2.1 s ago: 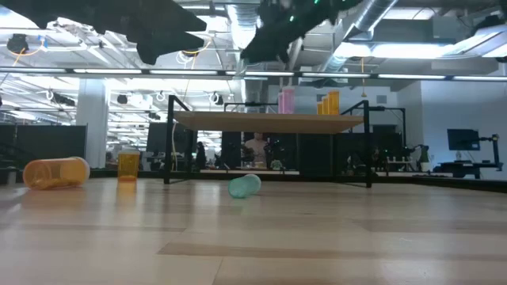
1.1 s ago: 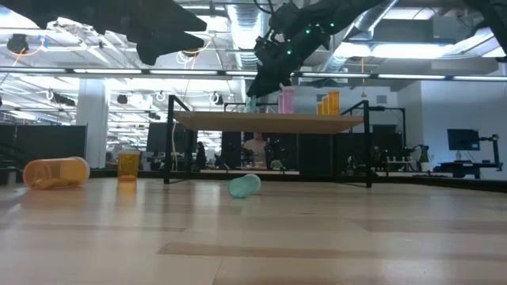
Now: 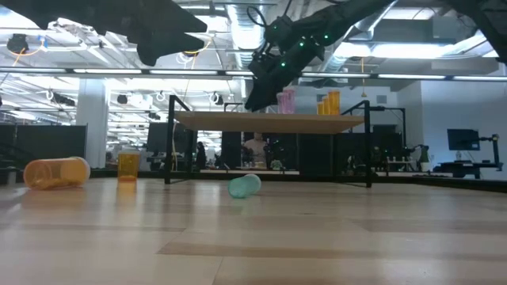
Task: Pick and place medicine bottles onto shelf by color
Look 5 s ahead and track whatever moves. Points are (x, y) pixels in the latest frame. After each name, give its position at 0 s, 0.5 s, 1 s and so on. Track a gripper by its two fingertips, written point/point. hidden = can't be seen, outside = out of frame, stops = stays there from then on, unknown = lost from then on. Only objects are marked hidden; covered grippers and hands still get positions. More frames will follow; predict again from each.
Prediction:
robot's right gripper: (246, 106)/(251, 109) (244, 94)/(252, 99) (261, 86)/(268, 91) (276, 85)/(282, 89) (279, 87)/(286, 91) (279, 89)/(287, 93) (280, 89)/(288, 94) (278, 92)/(287, 97) (281, 93)/(286, 97) (283, 95)/(288, 98) (287, 96)/(292, 99)

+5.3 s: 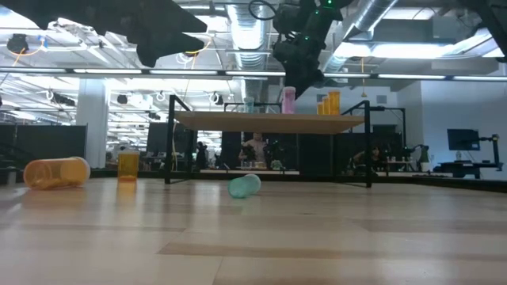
green medicine bottle: (245, 186) (245, 186) (245, 186) (245, 186) (245, 186) (245, 186) (245, 186) (244, 185) (243, 184) (242, 184) (261, 127)
robot's left gripper: (204, 45)/(206, 31) (204, 45)/(206, 31) (203, 49)/(205, 35) (202, 58)/(204, 43) (237, 94)/(245, 80) (239, 140)/(258, 129) (225, 169)/(247, 163) (231, 193)/(255, 193) (213, 191)/(230, 196) (225, 189)/(232, 191) (256, 81)/(263, 80)
robot's right gripper: (287, 97)/(293, 100) (285, 93)/(293, 98) (289, 70)/(297, 76) (300, 20)/(305, 30) (345, 13)/(343, 33) outside/(366, 14) outside/(357, 17) (360, 7)/(352, 29) (359, 9)/(352, 31) (360, 10)/(352, 32) (363, 0)/(354, 24)

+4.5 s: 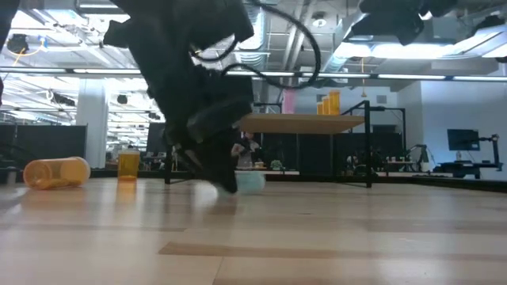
green medicine bottle: (242, 184) (261, 127) hidden hidden hidden hidden hidden hidden hidden hidden hidden
robot's left gripper: (225, 189)/(232, 191) (256, 81)/(263, 80) outside outside outside outside outside outside outside outside (285, 0)/outside
robot's right gripper: (360, 10)/(352, 32) (363, 0)/(354, 24) outside outside outside outside outside outside outside outside outside

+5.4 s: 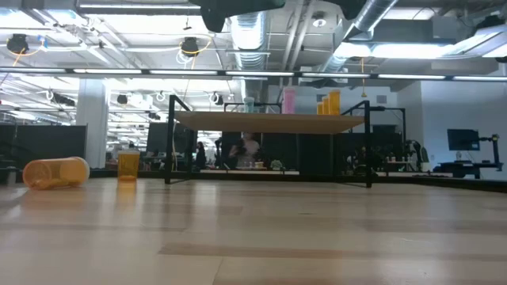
green medicine bottle: hidden hidden (278, 1) (277, 3) (277, 7) (271, 7) (261, 33) (248, 76) (248, 96) (251, 101) (250, 102)
robot's left gripper: (285, 0)/outside (285, 0)/outside (282, 9)/outside (280, 14)/outside (242, 27)/(251, 15) (213, 25)/(223, 19) (195, 36)/(202, 21) (189, 37)/(196, 21) stops
robot's right gripper: outside outside outside outside outside outside (261, 21)/(264, 28) (247, 62)/(251, 66) (251, 86)/(254, 88) stops

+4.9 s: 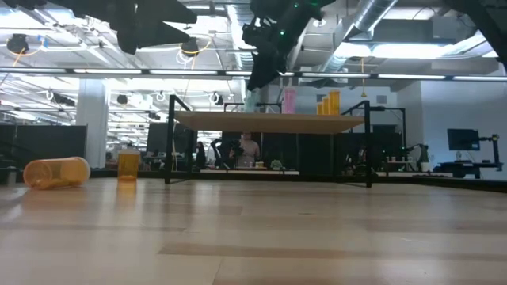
robot's left gripper: (189, 38)/(196, 22) (190, 38)/(196, 21) (189, 41)/(195, 26) (187, 48)/(194, 31) (143, 80)/(153, 76) (123, 94)/(130, 91) (116, 111)/(125, 109) (124, 141)/(129, 143) (130, 143)/(133, 144) (130, 152)/(134, 153) (126, 153)/(131, 154)
robot's right gripper: (249, 89)/(253, 90) (249, 88)/(253, 90) (261, 75)/(265, 78) outside outside outside outside outside outside stops

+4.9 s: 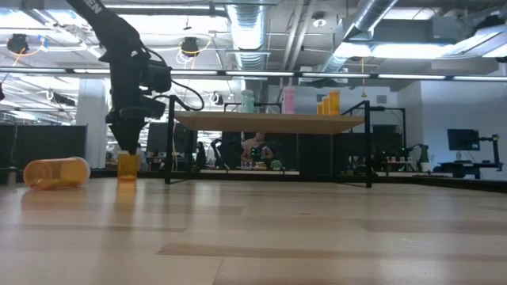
orange medicine bottle with white cap: (128, 165) (128, 165) (128, 165) (128, 158) (128, 123) (141, 84) (180, 69) (205, 86) (212, 98) (213, 101) (213, 103)
robot's left gripper: (126, 153)/(131, 154) (125, 154)/(131, 154) (125, 154)/(130, 154) (124, 153)/(127, 153) (120, 128)/(123, 128) (130, 71)/(135, 68) (175, 59)/(179, 55) (203, 78)/(207, 76) (208, 90)/(212, 87) (209, 90)/(213, 87) (208, 95)/(212, 93)

